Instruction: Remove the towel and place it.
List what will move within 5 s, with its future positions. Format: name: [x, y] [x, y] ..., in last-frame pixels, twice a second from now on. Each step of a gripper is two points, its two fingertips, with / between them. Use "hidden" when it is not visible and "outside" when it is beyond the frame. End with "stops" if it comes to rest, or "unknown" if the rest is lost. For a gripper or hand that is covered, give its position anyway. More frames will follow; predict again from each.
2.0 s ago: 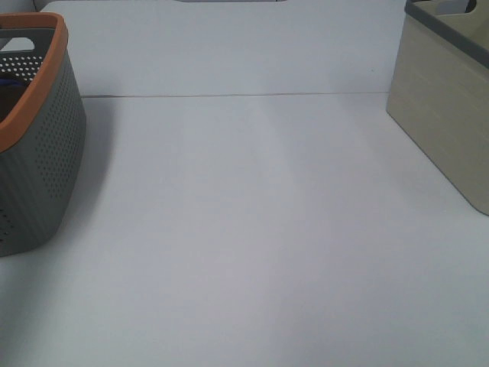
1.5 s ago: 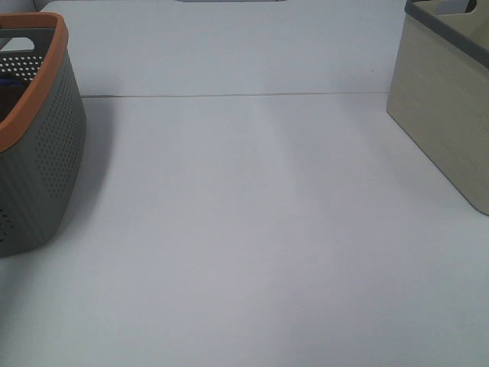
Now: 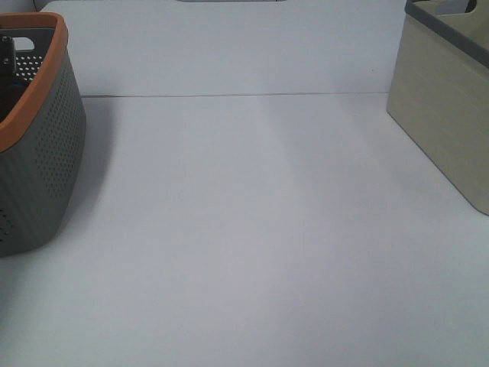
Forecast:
brown towel: [6, 102] [6, 102] [6, 100] [5, 97] [5, 95] [2, 90] [5, 66] [51, 51] [145, 65] [264, 71] [295, 90]
right gripper: outside outside outside outside outside outside outside outside outside [480, 188]/[487, 153] [425, 147]/[458, 108]

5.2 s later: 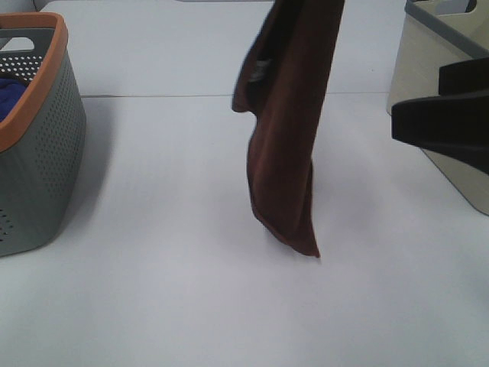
brown towel: [289, 101] [340, 87] [324, 88] [333, 91] [329, 97] [332, 92] [329, 99] [329, 97] [329, 95] [330, 97] [315, 102]
right gripper: [393, 122]/[440, 80] [347, 114]/[387, 72] [322, 119]/[366, 83] [310, 120]/[350, 88] [292, 138]/[327, 106] [287, 156]/[334, 121] [290, 166]/[333, 134] [292, 170]/[330, 143] [293, 174]/[322, 154] [298, 176]/[303, 171] [315, 182]/[317, 176]

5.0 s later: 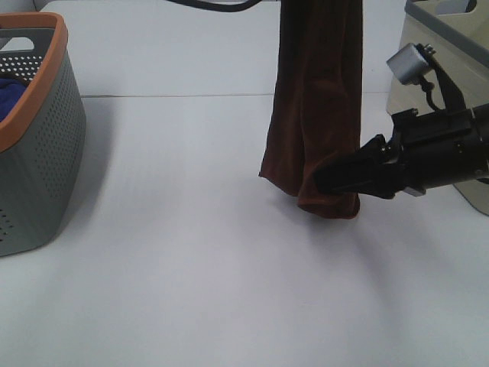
brown towel: [315, 102] [299, 119] [303, 107] [301, 76] [285, 48] [274, 65] [268, 111] [264, 148] [265, 166] [266, 182] [267, 189]
left gripper: outside outside outside outside outside outside outside [176, 184]/[179, 181] [173, 216]/[176, 213] [168, 232]/[174, 224] [178, 217]/[185, 198]
right gripper: [315, 182]/[317, 176] [403, 160]/[404, 154] [423, 112]/[423, 106] [402, 33]/[401, 28] outside outside outside [356, 166]/[362, 169] [364, 207]/[369, 209] [365, 222]/[373, 225] [348, 217]/[388, 221]

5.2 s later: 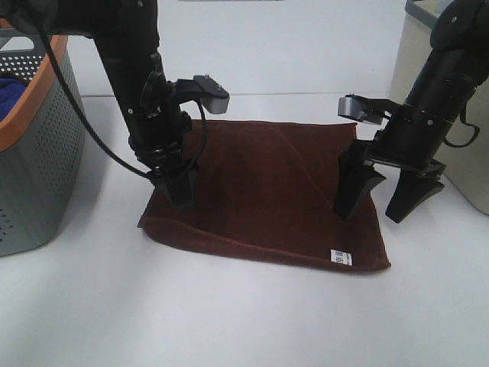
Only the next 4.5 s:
left gripper: [182, 209]/[189, 187] [193, 163]/[200, 138] [173, 74]/[177, 55] outside outside outside outside outside outside outside
right gripper: [342, 215]/[394, 219] [346, 116]/[405, 122] [391, 2]/[468, 10] outside outside outside outside outside outside outside

